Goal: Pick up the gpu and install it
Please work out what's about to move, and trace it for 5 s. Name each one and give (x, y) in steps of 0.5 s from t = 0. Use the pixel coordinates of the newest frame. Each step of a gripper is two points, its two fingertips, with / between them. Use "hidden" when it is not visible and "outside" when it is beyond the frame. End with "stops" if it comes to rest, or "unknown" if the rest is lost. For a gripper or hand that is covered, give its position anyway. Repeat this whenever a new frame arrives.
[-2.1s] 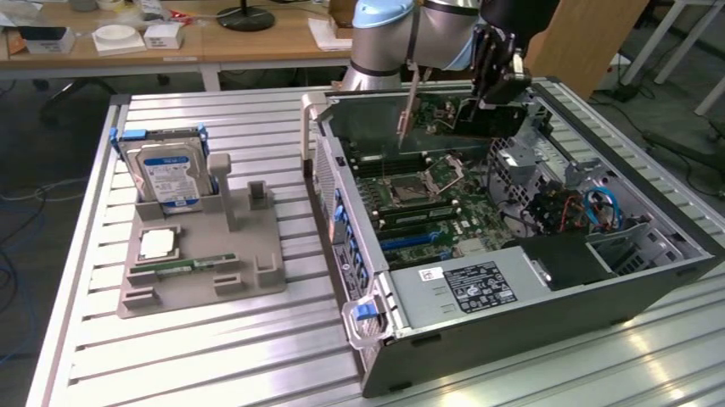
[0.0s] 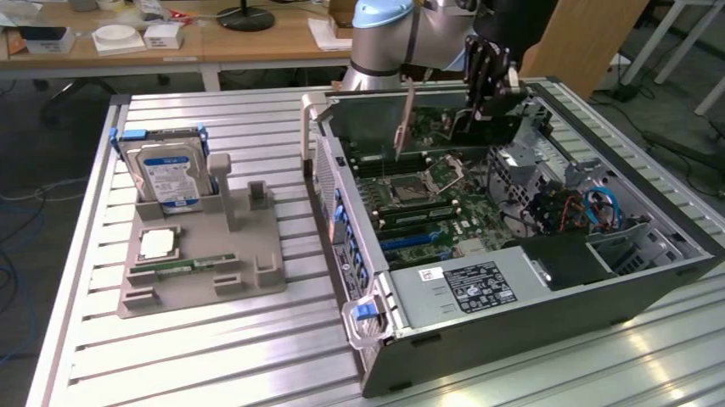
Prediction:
graphics card: (460, 127) (460, 131) (461, 136) (460, 140) (458, 144) (457, 147) (455, 151) (454, 154) (452, 157) (450, 160) (449, 164)
gripper: (468, 125)/(472, 133) (469, 130)/(472, 138) (470, 135)/(474, 143) (468, 138)/(472, 146) (467, 140)/(471, 148) (466, 144)/(470, 152) (464, 148)/(468, 157) (462, 152)/(466, 161) (460, 157)/(463, 165) stops

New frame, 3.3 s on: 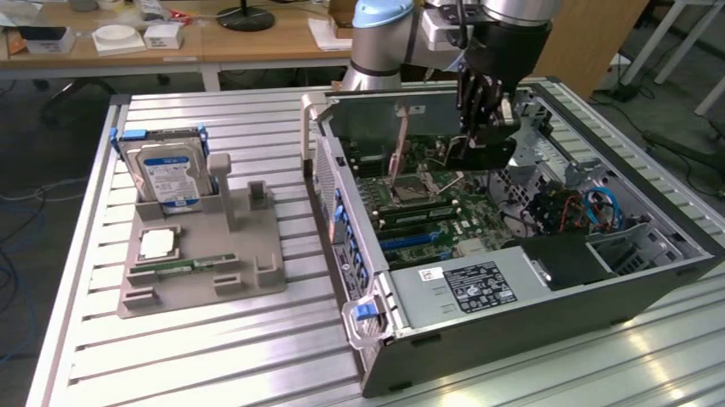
graphics card: (454, 153) (453, 156) (451, 159) (449, 162) (448, 166) (446, 168) (445, 169) (445, 170) stops
gripper: (463, 151)/(467, 159) (460, 155)/(464, 163) (458, 158)/(463, 166) (457, 160)/(462, 168) (456, 162)/(461, 170) (456, 164)/(460, 172) (455, 165)/(459, 174) (455, 166)/(459, 174) stops

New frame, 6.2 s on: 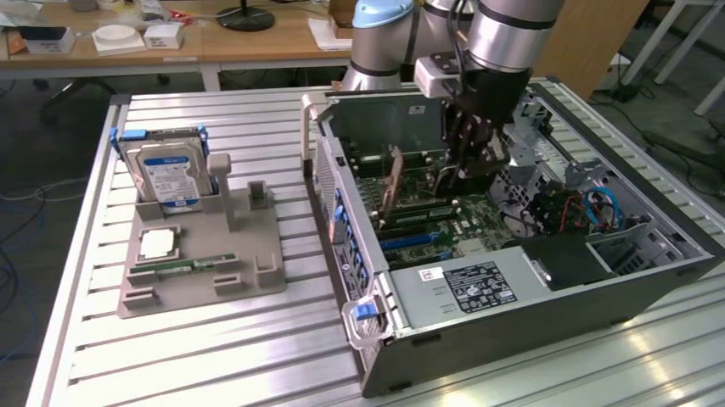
graphics card: (439, 184) (437, 189) (434, 192) (429, 195) (424, 198) (424, 199) (423, 201) (422, 203) (421, 207) (419, 210) (418, 213)
gripper: (450, 179)/(455, 187) (448, 184)/(453, 192) (444, 187)/(449, 195) (438, 189)/(443, 197) (431, 192)/(435, 200) (431, 193)/(436, 201) (430, 195)/(435, 203) (429, 197)/(434, 205) (428, 200)/(432, 209) (426, 204)/(431, 212) (425, 207)/(430, 215)

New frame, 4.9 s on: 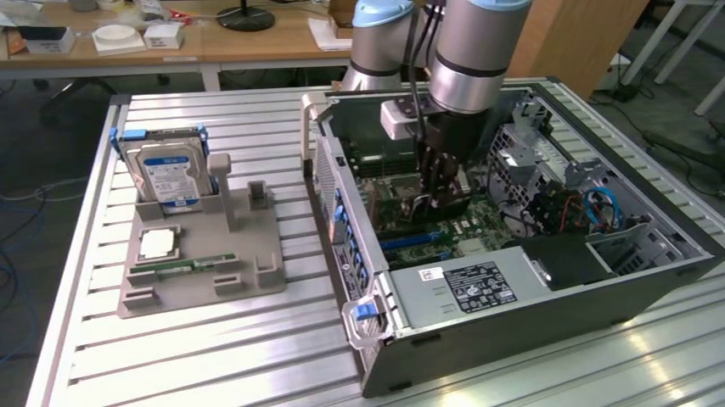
graphics card: (418, 213) (416, 216) (414, 219) (412, 222) (409, 224) stops
gripper: (425, 207)/(430, 215) (424, 210)/(429, 218) (423, 213)/(427, 221) (419, 216)/(423, 224) (417, 218)/(421, 226) stops

